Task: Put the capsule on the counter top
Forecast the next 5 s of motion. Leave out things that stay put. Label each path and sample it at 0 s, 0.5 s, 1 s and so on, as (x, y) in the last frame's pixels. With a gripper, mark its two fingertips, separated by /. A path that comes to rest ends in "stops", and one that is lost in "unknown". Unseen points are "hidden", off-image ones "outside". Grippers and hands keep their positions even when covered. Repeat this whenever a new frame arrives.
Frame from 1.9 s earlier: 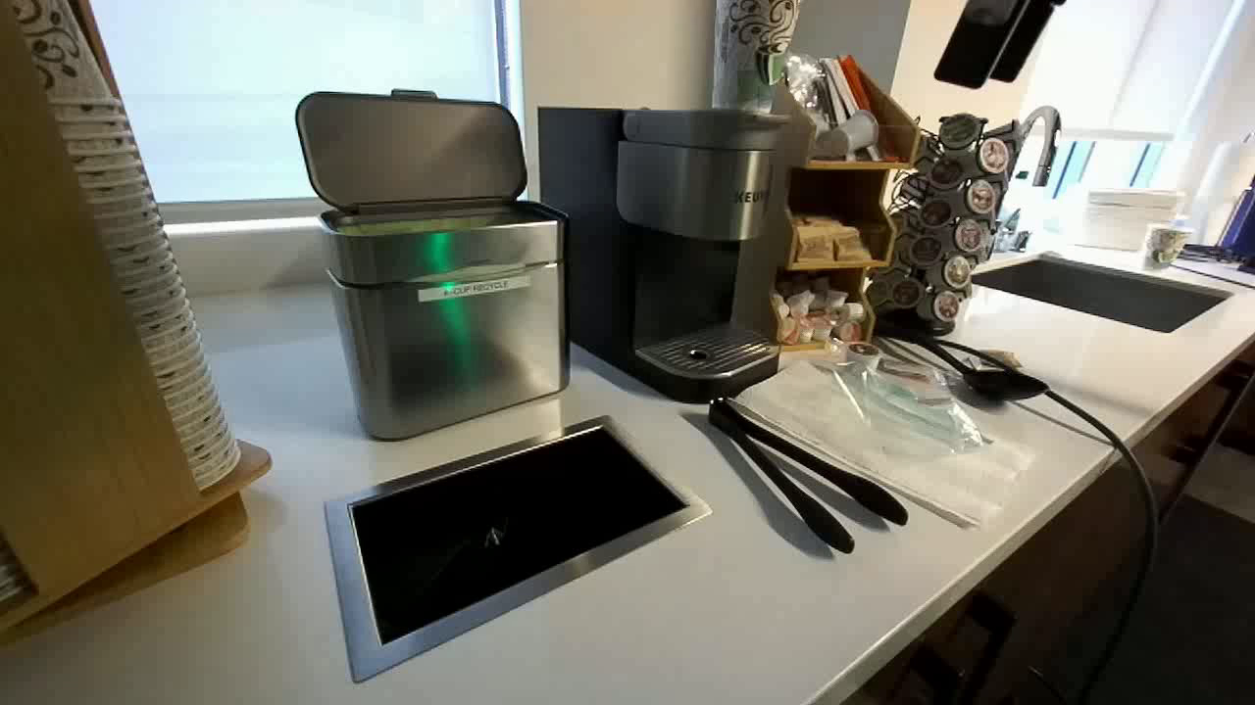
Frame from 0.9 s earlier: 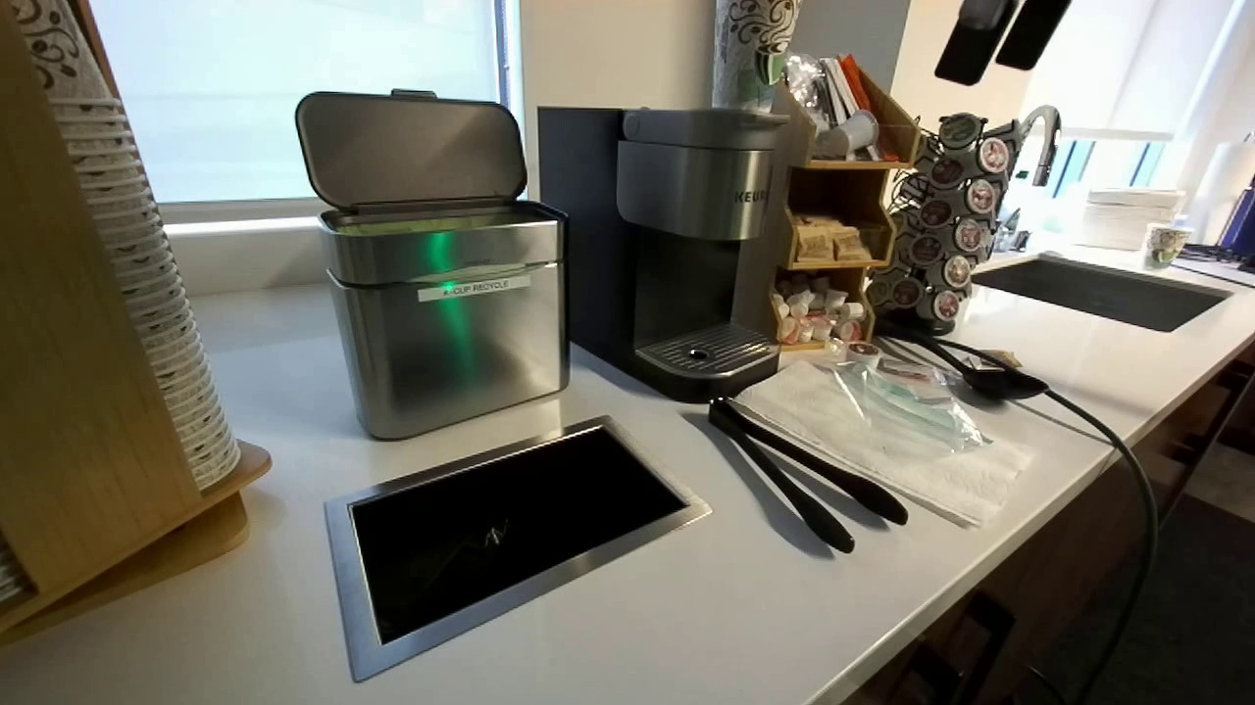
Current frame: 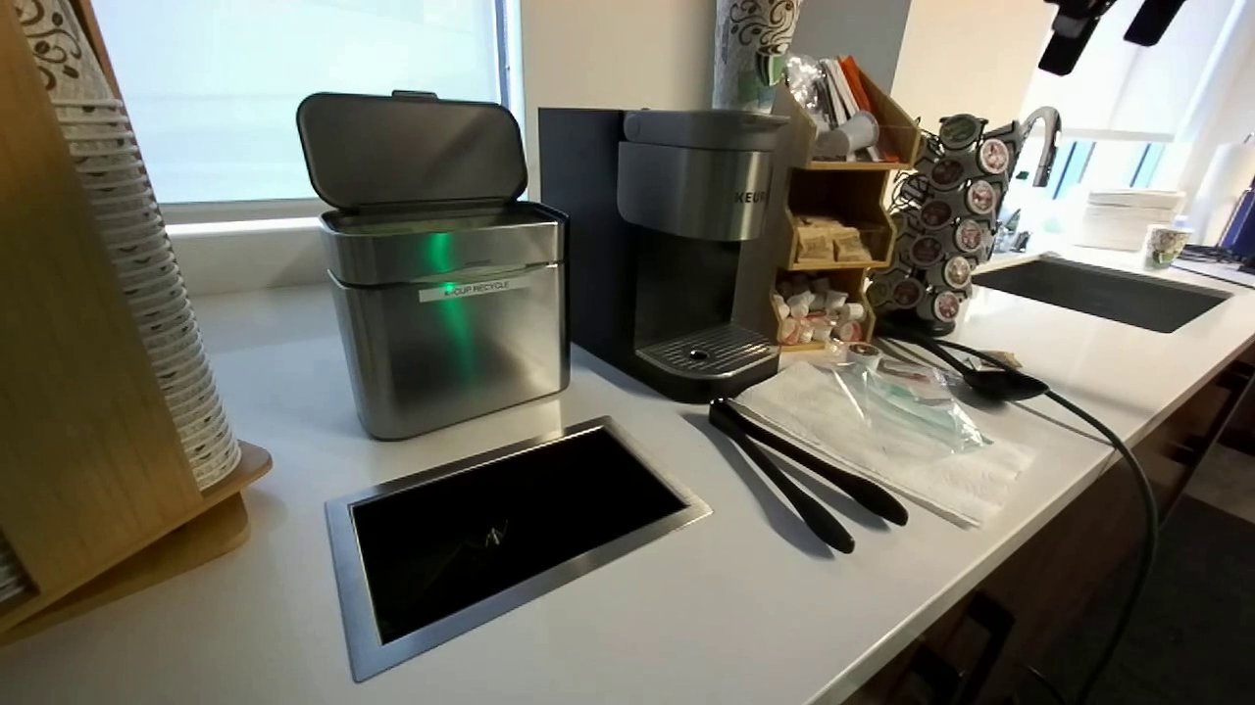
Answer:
gripper: (1137, 39)/(1058, 68) (1123, 60)/(1073, 65) (1110, 76)/(1072, 67) (1097, 68)/(1057, 62) (1046, 80)/(1005, 81) (1013, 73)/(971, 77) (943, 95)/(900, 102) (910, 93)/(867, 98) (888, 100)/(853, 104) (874, 112)/(856, 115) (863, 117)/(860, 117)

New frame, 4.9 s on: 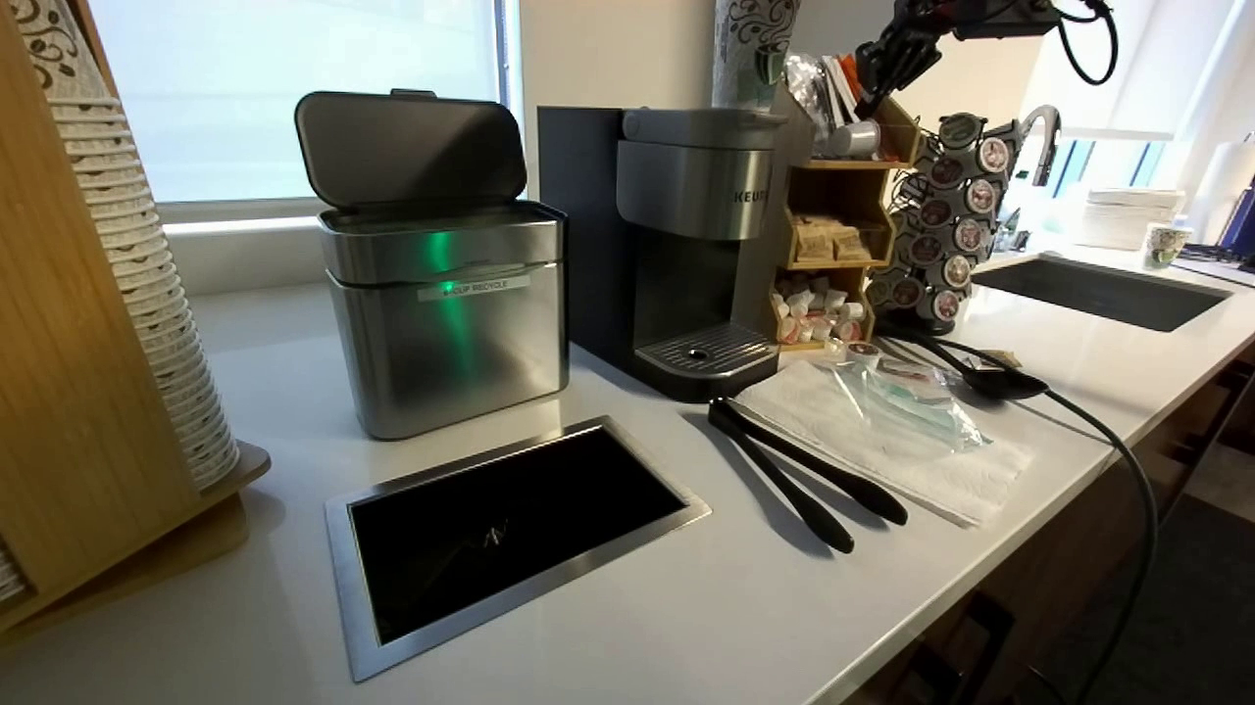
white coffee capsule: (849, 141) (846, 141) (859, 141) (861, 141) (852, 74) (931, 69) (1016, 84) (1083, 128) (1114, 166) (1089, 195) (1073, 214)
gripper: (862, 117)/(862, 117) (880, 117)/(854, 120) (882, 118)/(866, 121) (877, 120)/(876, 120) (870, 57)/(870, 57) (925, 25)/(925, 25) (1017, 44)/(1017, 44) (1065, 98)/(1065, 98) (1113, 123)/(1113, 123) (1071, 152)/(1071, 152) (1055, 184)/(1055, 184)

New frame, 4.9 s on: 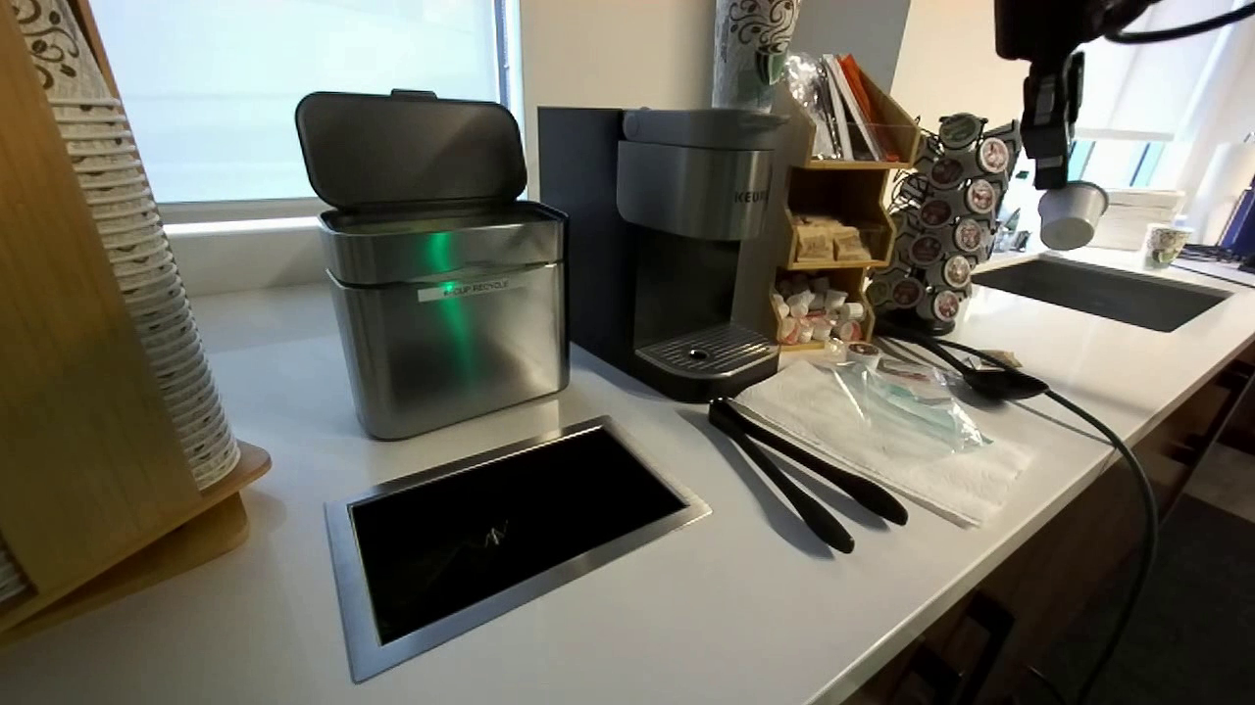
white coffee capsule: (1071, 215) (1078, 212) (1079, 237) (1080, 264) (1037, 290) (1003, 306) (975, 302) (1006, 316) (1016, 327) hidden (896, 360)
gripper: (1052, 183)/(1052, 183) (1058, 180)/(1058, 180) (1052, 187)/(1052, 188) (1055, 234)/(1054, 235) (1005, 261)/(1005, 262) (984, 281)/(984, 282) (952, 277)/(952, 278) (988, 295)/(988, 295) (998, 297)/(998, 297) (953, 335)/(952, 336) (910, 336)/(910, 337)

